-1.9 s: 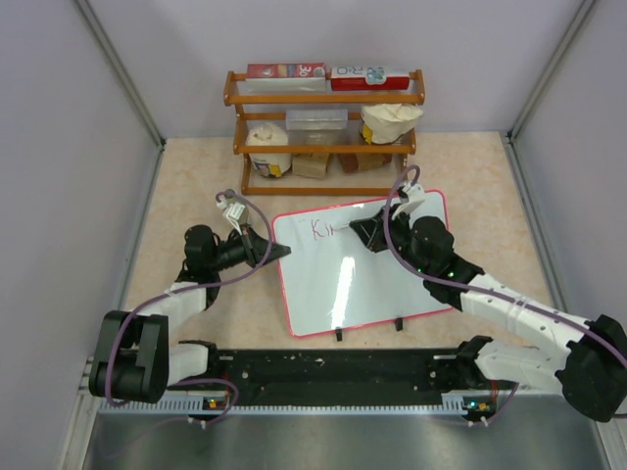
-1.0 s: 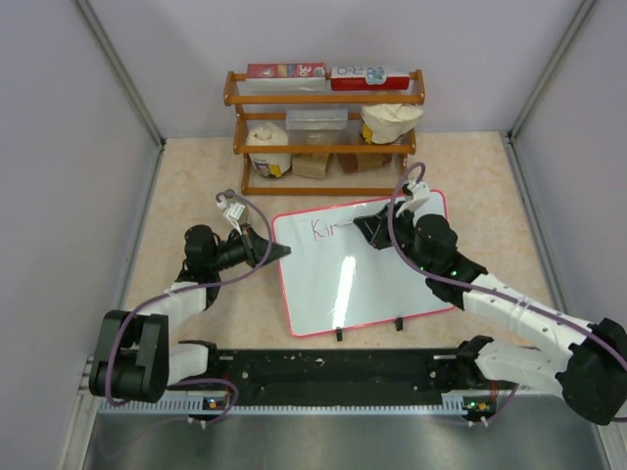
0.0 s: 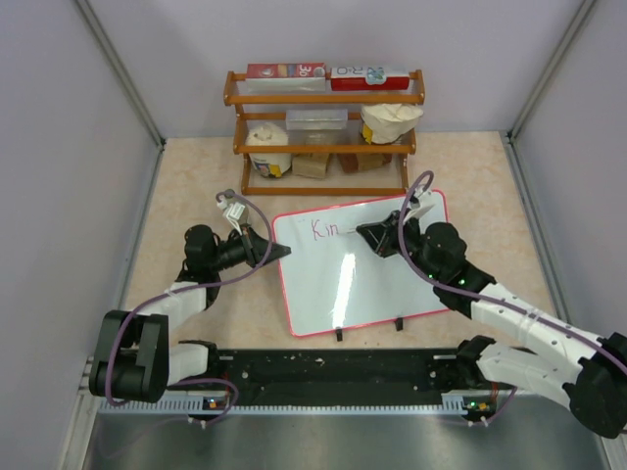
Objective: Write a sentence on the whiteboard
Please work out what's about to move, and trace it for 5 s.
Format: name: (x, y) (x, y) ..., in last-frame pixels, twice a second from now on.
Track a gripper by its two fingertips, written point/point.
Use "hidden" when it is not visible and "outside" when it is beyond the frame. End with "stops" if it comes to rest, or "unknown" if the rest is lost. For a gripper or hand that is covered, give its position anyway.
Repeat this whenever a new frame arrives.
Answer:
white marker pen: (355, 230) (357, 224) (357, 222) (356, 224) (358, 225) (359, 227) (359, 222) (357, 213) (357, 214) (357, 221) (359, 227)
robot's right gripper: (359, 226)/(361, 226) (363, 218)/(365, 218) (363, 219)/(365, 218) (360, 221)/(362, 220) (360, 223)/(363, 222) (363, 223)/(365, 223) (366, 219)/(368, 218) (360, 207)/(363, 207) (361, 208)/(364, 208) (362, 216)/(365, 216) (363, 222)/(366, 221)

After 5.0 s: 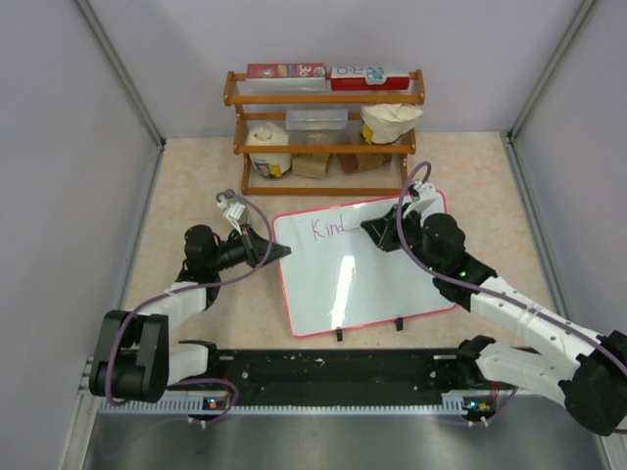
white marker pen: (359, 227) (362, 226) (362, 220) (361, 220) (362, 226) (362, 228) (363, 222) (365, 221) (368, 226) (370, 228) (373, 223)
robot's right gripper: (363, 222)/(366, 222) (368, 222)/(370, 222) (368, 214)/(370, 213) (366, 215)/(369, 215) (368, 224)/(370, 223) (368, 225)/(371, 224) (368, 217)/(371, 217) (370, 216)/(373, 216) (373, 222)/(375, 222) (375, 224)/(377, 224) (377, 219)/(380, 219)

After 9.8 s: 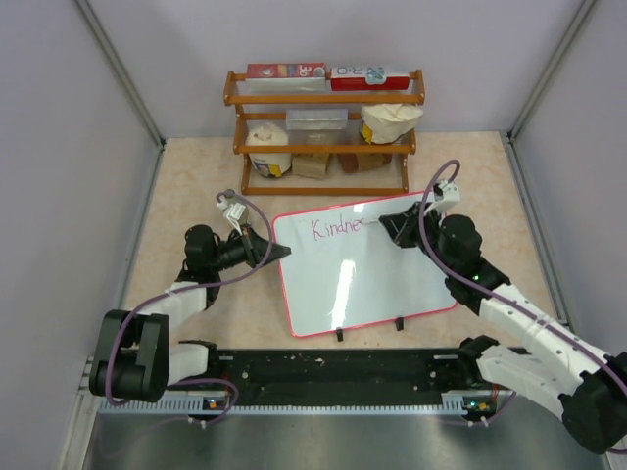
white marker pen: (377, 220) (380, 223) (379, 226) (382, 223) (387, 219) (385, 219) (385, 219) (386, 221) (386, 224) (386, 221) (393, 222)
robot's right gripper: (382, 217)/(385, 217) (386, 221)/(388, 221) (386, 223)/(388, 223) (383, 222)/(385, 222) (393, 217)/(396, 217) (392, 215)/(395, 215) (389, 215)/(392, 215) (392, 219)/(395, 219) (392, 221)/(394, 221) (391, 218)/(393, 219) (401, 216)/(403, 216)

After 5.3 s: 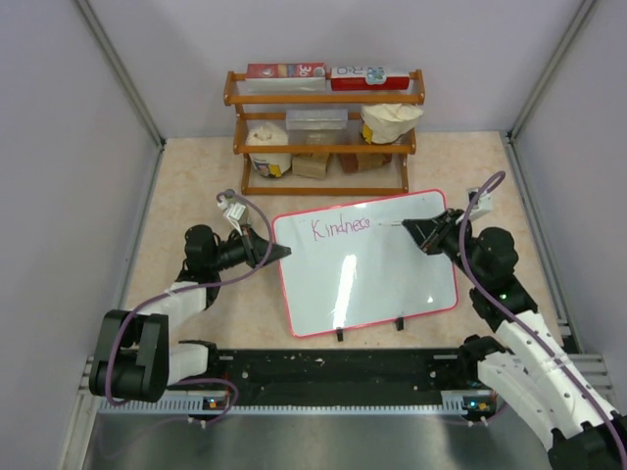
white marker pen: (399, 223) (404, 228) (407, 226) (407, 220) (406, 215) (406, 211) (406, 214) (406, 217) (406, 213) (406, 210) (409, 208)
robot's right gripper: (406, 220)/(408, 220) (410, 224)/(412, 224) (413, 223)/(416, 223) (417, 214)/(420, 214) (412, 208)/(414, 208) (410, 207)/(413, 207) (411, 215)/(413, 215) (412, 213)/(414, 213) (411, 201)/(413, 201) (411, 205)/(414, 205) (415, 204)/(418, 204)

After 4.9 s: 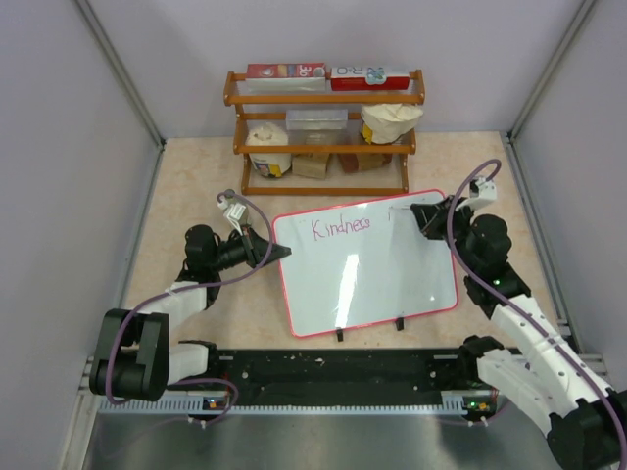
white marker pen: (409, 208) (409, 211) (409, 215) (409, 218) (409, 214) (409, 212) (412, 212) (413, 217) (415, 220) (403, 226) (370, 241)
robot's right gripper: (414, 204)/(416, 205) (414, 208)/(417, 209) (415, 212)/(417, 212) (415, 216)/(418, 216) (414, 210)/(416, 210) (416, 209)/(418, 209) (418, 209)/(420, 210) (419, 215)/(422, 215) (421, 219)/(424, 219) (405, 225)/(407, 224) (369, 239)/(372, 238)

